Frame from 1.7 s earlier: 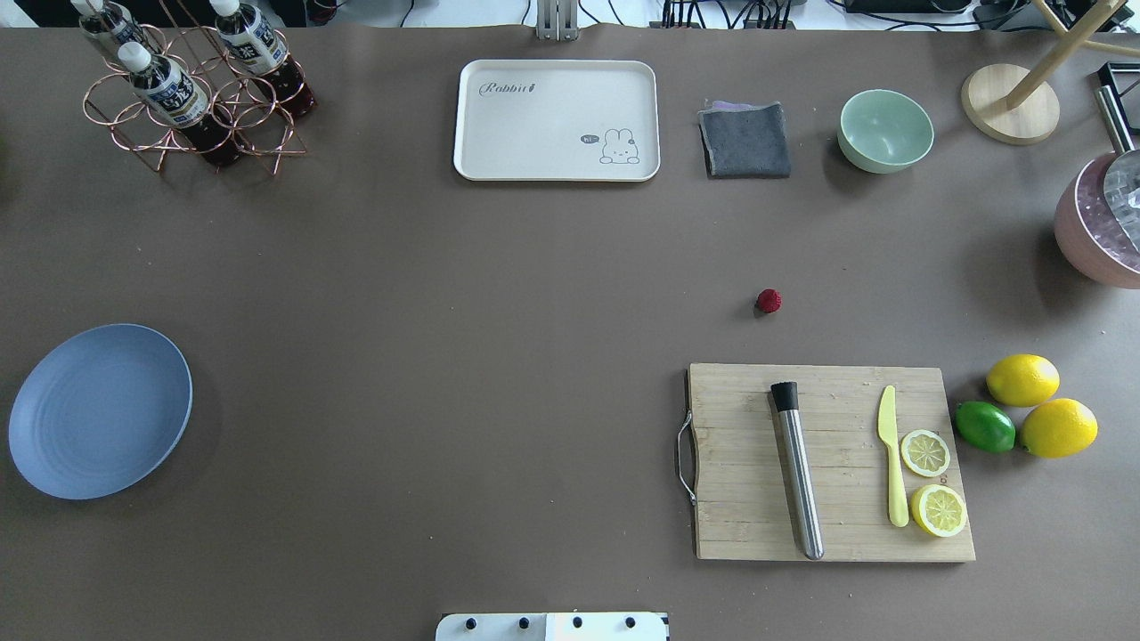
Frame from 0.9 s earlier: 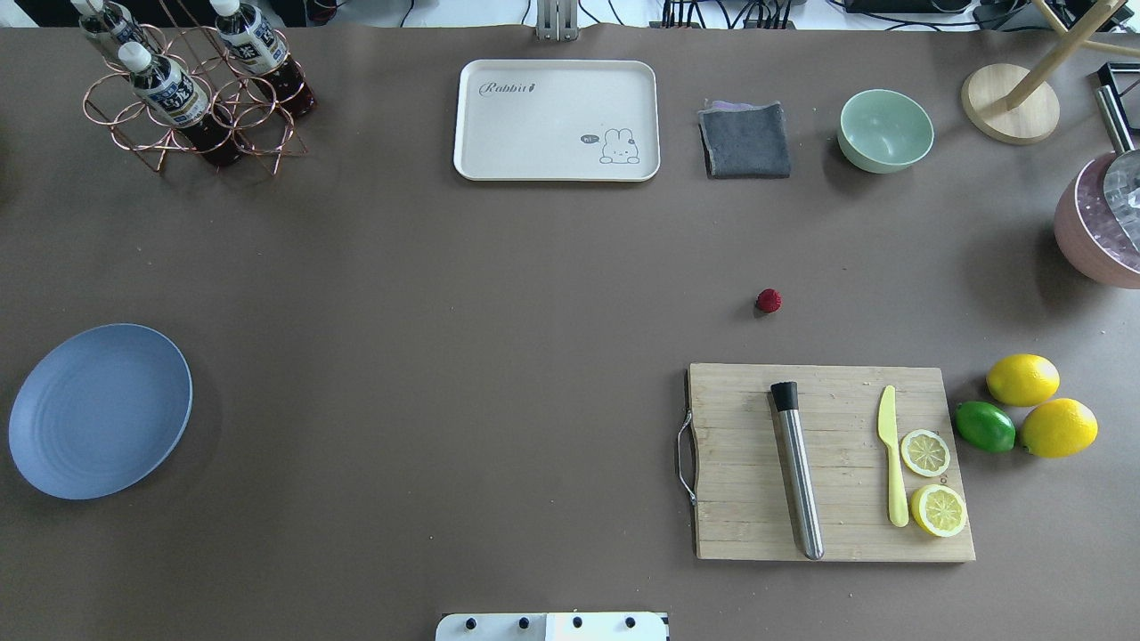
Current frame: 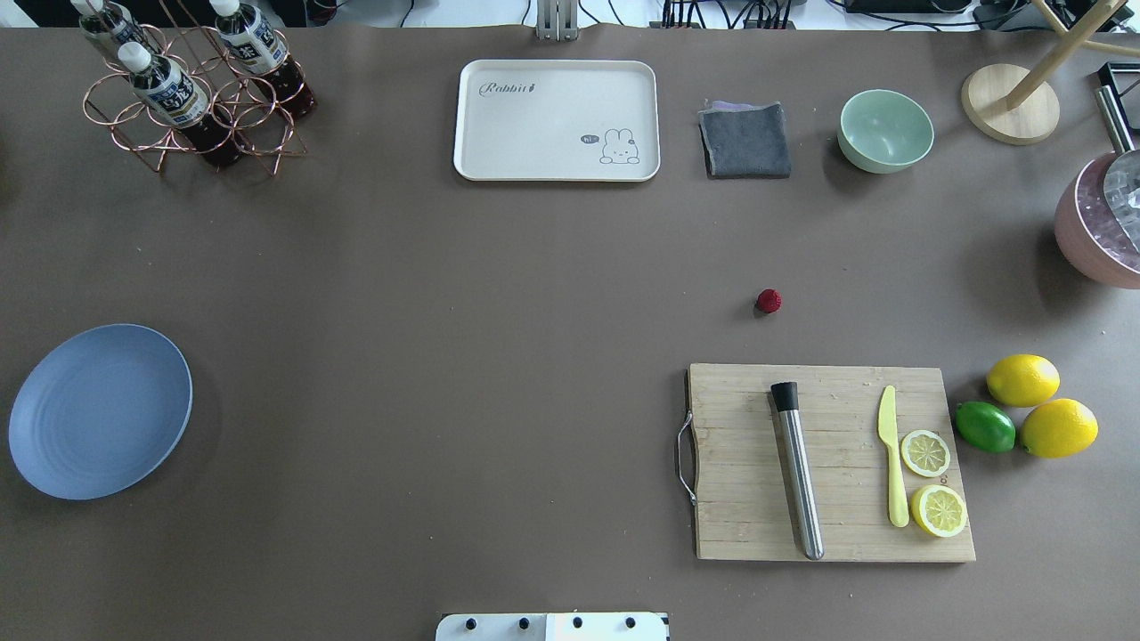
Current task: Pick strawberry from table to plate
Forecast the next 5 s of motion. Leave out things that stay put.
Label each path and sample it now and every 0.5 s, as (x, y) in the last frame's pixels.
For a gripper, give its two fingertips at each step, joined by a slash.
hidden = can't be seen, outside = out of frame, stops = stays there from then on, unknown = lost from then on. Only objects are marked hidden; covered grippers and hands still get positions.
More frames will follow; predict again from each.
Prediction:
blue plate: (100, 411) (100, 411) (100, 411) (100, 411) (100, 411) (100, 411) (100, 411) (105, 411) (122, 411) (174, 391) (320, 346)
robot's left gripper: outside outside outside outside outside outside/(37, 360) (10, 371)/(59, 374) (35, 386)/(74, 391) (54, 393)/(64, 395) (84, 391)/(87, 392) (240, 336)/(242, 336)

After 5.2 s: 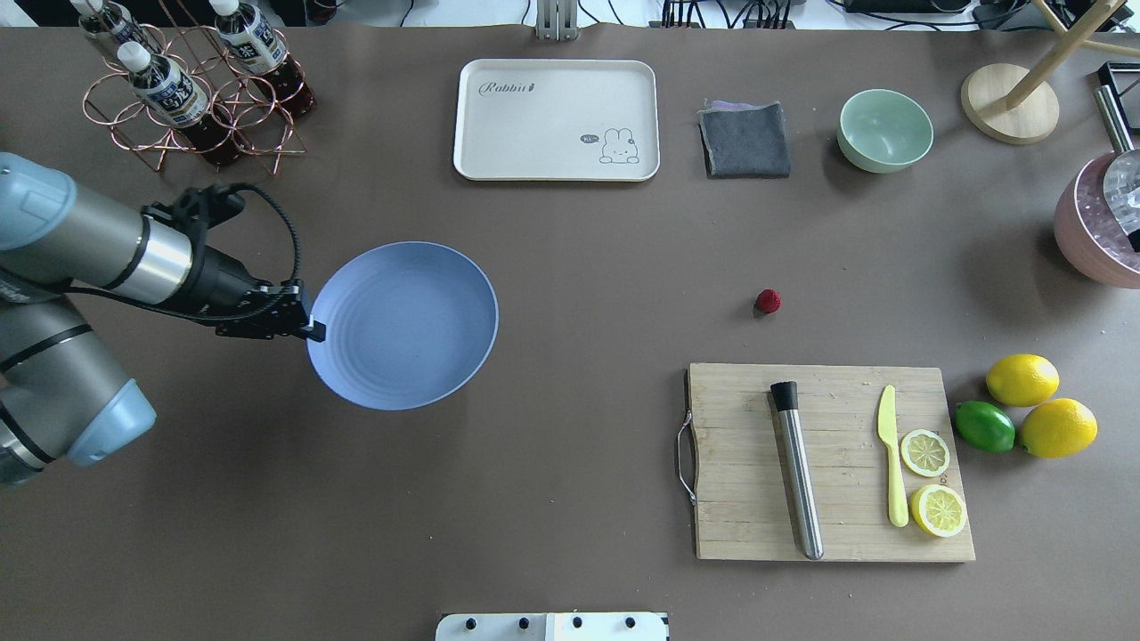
blue plate: (403, 326) (509, 337) (547, 344) stops
red strawberry: (768, 301) (768, 301) (768, 301) (768, 301) (768, 301) (768, 301) (768, 301) (767, 299) (724, 282) (639, 303) (577, 330)
robot's left gripper: (326, 334)/(329, 333) (426, 348)/(429, 347) (464, 357)/(467, 356) (473, 352)/(476, 351) (474, 351)/(477, 350) (457, 354)/(492, 344) (457, 354)/(492, 343) (454, 348)/(489, 336) (390, 315)/(424, 302) (262, 284)/(296, 277) (171, 275)/(205, 271)
robot's right gripper: (1122, 248)/outside (956, 254)/(1023, 252) (835, 269)/(901, 264) (770, 274)/(830, 270) (748, 289)/(805, 286) (746, 301)/(800, 296) (745, 306)/(791, 302) (754, 304)/(775, 302) (713, 287)/(734, 286) (613, 307)/(635, 308) (559, 331)/(582, 333)

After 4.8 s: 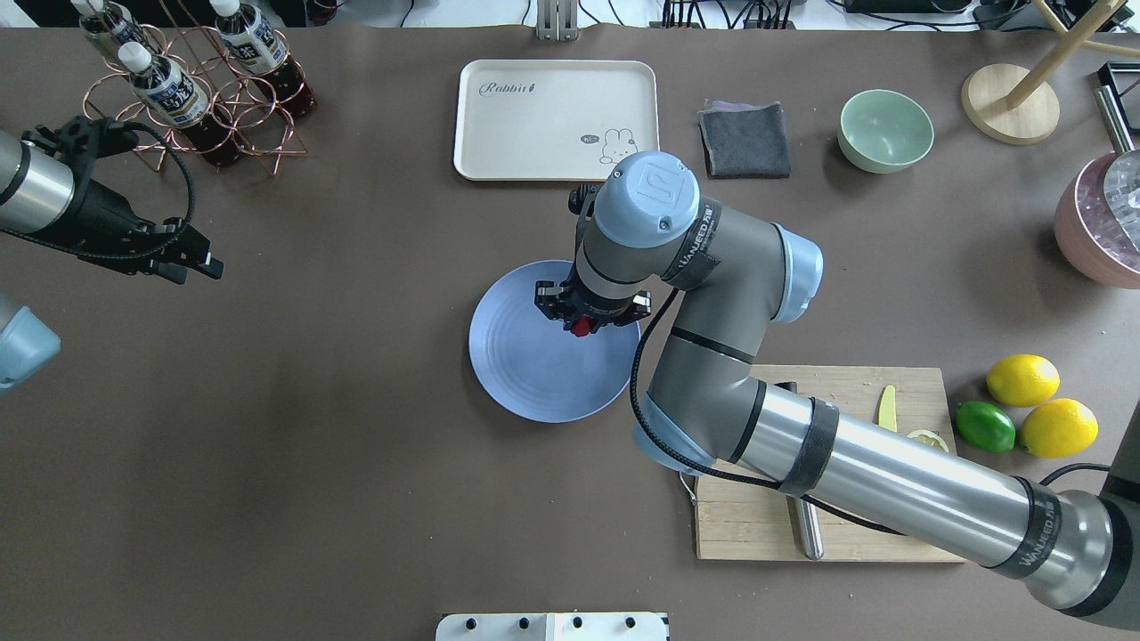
red strawberry: (581, 324) (569, 343) (560, 354) stops
robot's left gripper: (188, 277)/(221, 272) (160, 277)/(194, 272) (158, 276)/(194, 270) (156, 274)/(194, 268) (98, 247)/(140, 245) outside outside outside outside outside outside
robot's right gripper: (569, 324)/(591, 327) (552, 346)/(575, 348) (547, 354)/(578, 357) (556, 299)/(623, 307) (741, 210)/(809, 209) (1010, 173)/(1072, 158) outside outside outside outside outside

